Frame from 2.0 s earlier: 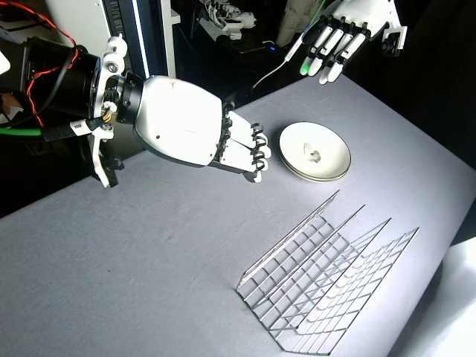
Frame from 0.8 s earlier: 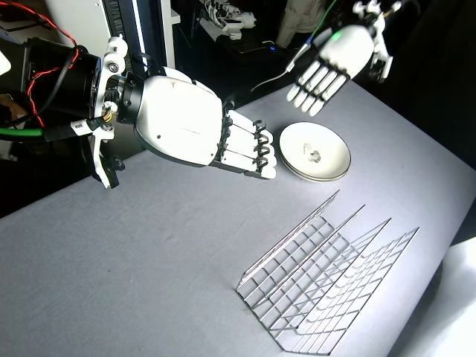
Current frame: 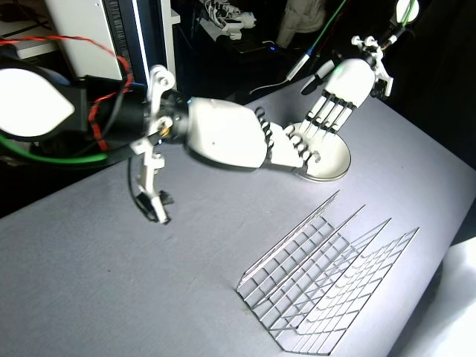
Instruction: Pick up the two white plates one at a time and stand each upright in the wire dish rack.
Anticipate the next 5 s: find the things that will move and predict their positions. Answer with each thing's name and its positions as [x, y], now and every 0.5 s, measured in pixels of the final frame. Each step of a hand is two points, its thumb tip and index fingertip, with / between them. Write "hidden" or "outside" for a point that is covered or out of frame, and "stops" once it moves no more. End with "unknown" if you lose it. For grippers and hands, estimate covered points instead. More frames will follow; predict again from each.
white plate: [315, 150] [315, 150] [315, 150] [315, 150] [313, 151] [308, 153] [305, 155] [308, 155] stops
left robot hand: [266, 132]/[305, 141] [269, 134]/[310, 141] [268, 128]/[316, 132] [265, 132]/[317, 132] [254, 144]/[316, 134] [239, 161]/[312, 137] [248, 170]/[315, 144] [264, 174]/[319, 147] [277, 174]/[320, 149] [289, 174]/[321, 151] [297, 172]/[319, 151]
right robot hand: [303, 92]/[301, 131] [313, 99]/[313, 138] [314, 100]/[314, 139] [313, 101]/[312, 139] [309, 102]/[309, 141] [295, 107]/[300, 141] [288, 110]/[297, 138] stops

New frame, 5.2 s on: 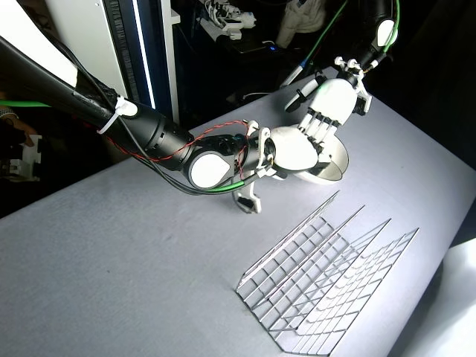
white plate: [312, 155] [307, 153] [306, 154] [318, 146] [330, 139] [343, 139] [357, 151] [350, 198] [344, 246] [334, 269] [323, 276]
left robot hand: [300, 171]/[318, 151] [297, 167]/[313, 148] [297, 166]/[312, 147] [309, 153]/[329, 136] [321, 140]/[345, 126] [333, 136]/[361, 123] [347, 146]/[378, 132] [337, 184]/[371, 181] [327, 221]/[365, 230] [316, 241]/[355, 254] [304, 247]/[343, 262]
right robot hand: [287, 110]/[297, 135] [292, 107]/[300, 133] [303, 100]/[309, 128] [313, 91]/[319, 121] [322, 82]/[329, 114] [328, 77]/[336, 110] [331, 78]/[338, 112] [331, 84]/[337, 119] [332, 89]/[337, 126] [329, 95]/[333, 132] [324, 101]/[327, 138]

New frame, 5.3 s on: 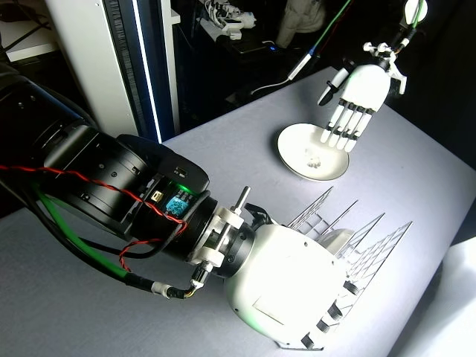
white plate: [316, 280] [318, 282] [322, 285] [323, 274] [320, 272] [318, 274] [329, 275] [316, 287] [317, 290] stops
wire dish rack: [319, 271] [319, 271] [321, 274] [319, 271] [318, 270] [318, 271] [328, 272] [326, 278] stops
left robot hand: [297, 251]/[335, 266] [299, 255]/[336, 269] [307, 256]/[342, 271] [308, 240]/[343, 255] [305, 236]/[339, 252] [298, 232]/[338, 256] [305, 223]/[351, 248] [305, 214]/[368, 253] [312, 189]/[402, 227] [310, 174]/[403, 189] [303, 165]/[381, 143]

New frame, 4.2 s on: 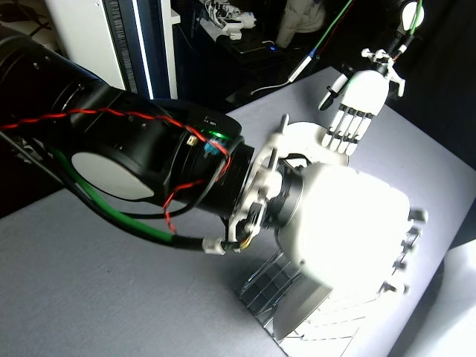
white plate: [313, 150] [315, 150] [317, 151] [320, 157] [321, 158] [321, 158] [322, 158] [324, 156] [331, 153] stops
left robot hand: [315, 178]/[416, 216] [307, 170]/[394, 171] [300, 165]/[373, 133] [293, 174]/[353, 131] [294, 174]/[348, 128] [295, 170]/[348, 123] [288, 168]/[346, 122] [278, 169]/[343, 124] [266, 168]/[341, 126] [276, 166]/[341, 138] [299, 167]/[348, 147]

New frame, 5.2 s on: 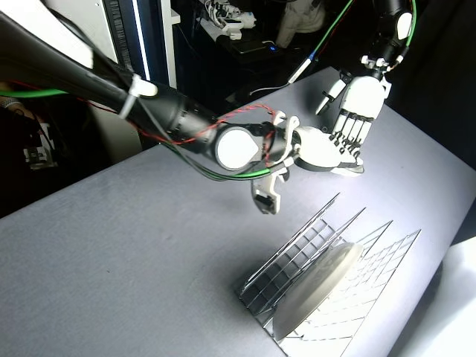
white plate: [333, 152] [334, 152] [333, 153] [333, 151] [328, 154] [324, 152] [328, 142] [342, 127] [351, 146] [347, 170] [341, 193]
left robot hand: [312, 169]/[352, 150] [321, 166]/[351, 148] [324, 166]/[346, 149] [322, 163]/[341, 147] [319, 163]/[337, 147] [315, 157]/[335, 143] [317, 141]/[343, 129] [329, 123]/[357, 114] [337, 129]/[371, 130] [333, 146]/[371, 153] [327, 164]/[368, 177]
right robot hand: [317, 114]/[329, 150] [317, 114]/[329, 150] [317, 114]/[329, 150] [317, 113]/[329, 150] [318, 110]/[330, 146] [334, 104]/[350, 143] [348, 89]/[365, 129] [352, 78]/[370, 123] [350, 79]/[365, 123] [347, 81]/[361, 124] [344, 84]/[357, 124]

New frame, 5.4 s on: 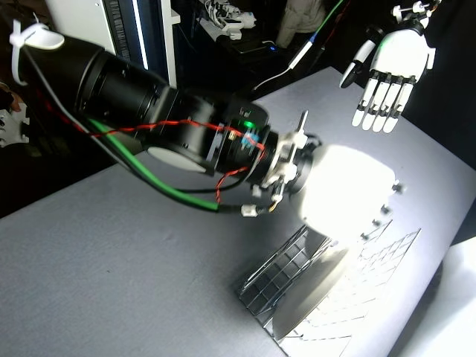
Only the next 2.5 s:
white plate: [318, 291] [312, 300] [307, 309] stops
white plate: [337, 210] [330, 220] [323, 230] stops
left robot hand: [324, 177]/[367, 193] [315, 181]/[369, 200] [306, 186]/[372, 208] [317, 164]/[391, 183] [318, 151]/[397, 153] [293, 136]/[361, 125]
right robot hand: [342, 86]/[355, 125] [341, 87]/[353, 126] [341, 89]/[352, 126] [334, 85]/[343, 124] [323, 81]/[333, 114] [320, 76]/[332, 107]

